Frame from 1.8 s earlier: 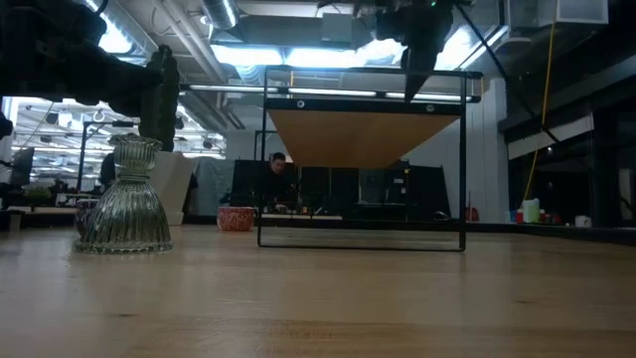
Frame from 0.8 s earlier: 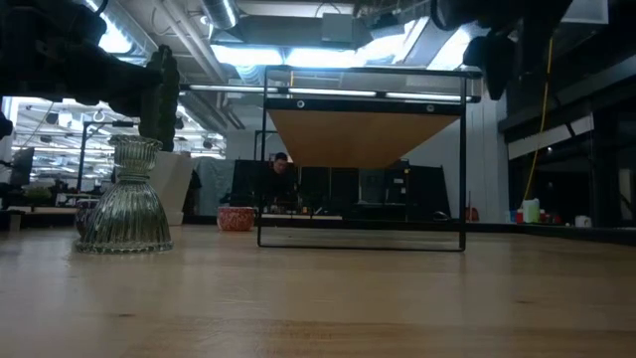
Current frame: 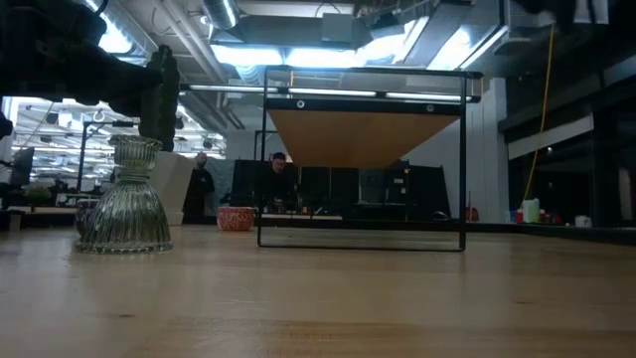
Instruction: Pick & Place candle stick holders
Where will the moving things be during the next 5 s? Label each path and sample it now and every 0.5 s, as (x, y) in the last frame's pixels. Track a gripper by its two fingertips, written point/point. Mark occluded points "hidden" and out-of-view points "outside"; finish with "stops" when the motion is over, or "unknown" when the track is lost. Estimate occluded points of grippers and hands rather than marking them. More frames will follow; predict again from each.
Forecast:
robot's right gripper: outside/(578, 23) outside outside outside outside outside outside outside outside outside outside

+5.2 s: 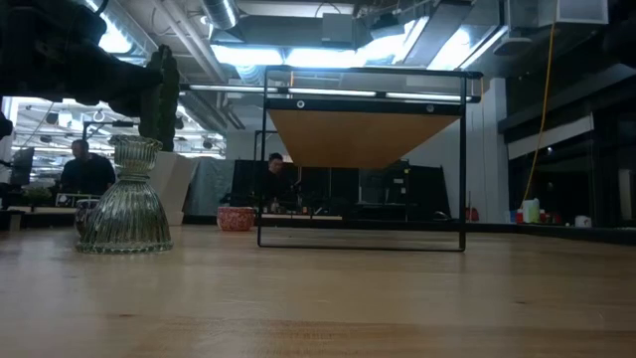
shiny ribbed metal candle holder: hidden hidden (614, 42) (596, 27) (581, 23) (513, 10) (478, 12) (456, 20) (424, 27) (404, 30) (397, 36)
robot's right gripper: outside outside outside/(585, 21) outside/(559, 17) outside/(550, 20) outside outside/(472, 0) outside/(456, 16) outside/(416, 19) outside/(397, 24) outside/(399, 32)

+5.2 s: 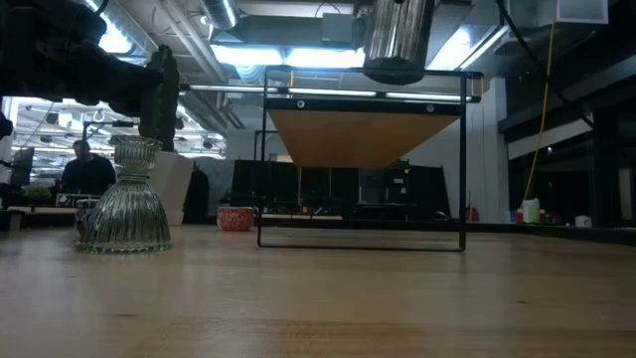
shiny ribbed metal candle holder: (399, 39) (399, 45) (403, 51) (406, 56) (406, 60) (404, 67) (403, 56) (407, 61) (409, 68) stops
robot's right gripper: outside/(395, 33) outside/(392, 38) (397, 0)/(392, 38) (405, 16)/(398, 51) (403, 22)/(396, 55) (401, 31)/(395, 63) (401, 16)/(396, 50) (405, 22)/(400, 55) (408, 35)/(400, 67) stops

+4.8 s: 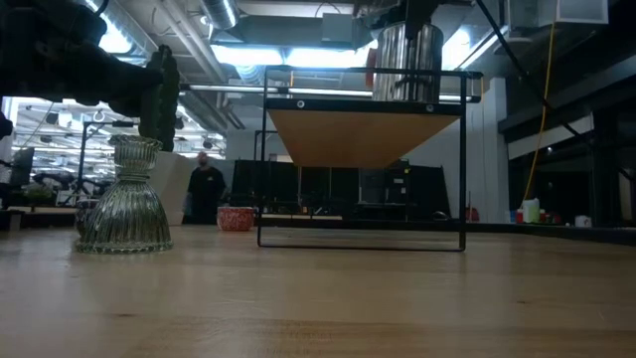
robot's right gripper: (408, 32)/(397, 65) (410, 30)/(399, 65) (410, 30)/(399, 65) (410, 30)/(399, 66) (408, 33)/(398, 67) (404, 21)/(395, 58) outside/(393, 35) outside/(398, 17) outside/(420, 6) (459, 10)/(452, 41) (487, 41)/(478, 69)

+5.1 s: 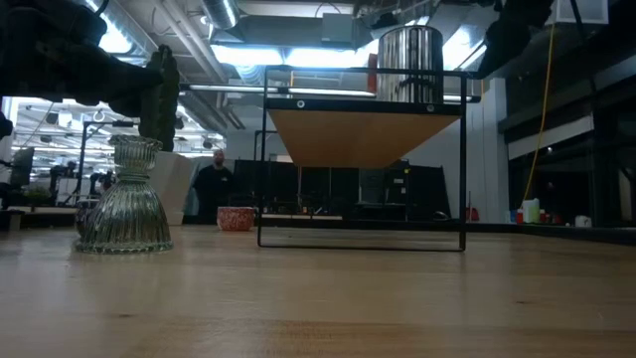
robot's right gripper: (489, 48)/(480, 74) (489, 66)/(477, 94) (501, 83)/(487, 109) (493, 106)/(478, 129) (510, 128)/(491, 146) (507, 132)/(493, 142) (504, 130)/(497, 134) (508, 127)/(507, 128) (512, 108)/(511, 109) (516, 82)/(515, 82) (518, 72)/(517, 72)

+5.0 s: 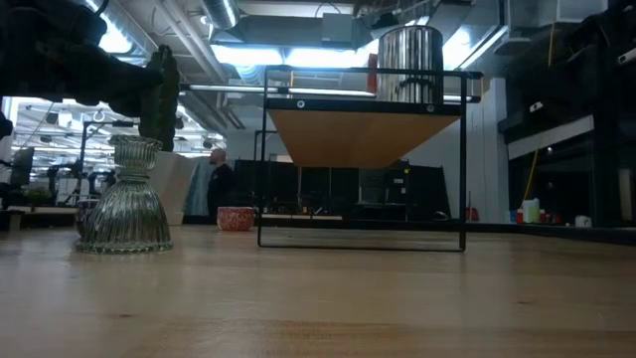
robot's left gripper: (160, 78)/(160, 78) (160, 78)/(160, 78) (160, 78)/(160, 78) (160, 78)/(160, 78) (160, 78)/(160, 78) (163, 80)/(162, 80) (162, 79)/(161, 79) (162, 80)/(161, 80) (163, 83)/(163, 82) (168, 94)/(168, 93) (172, 76)/(171, 76)

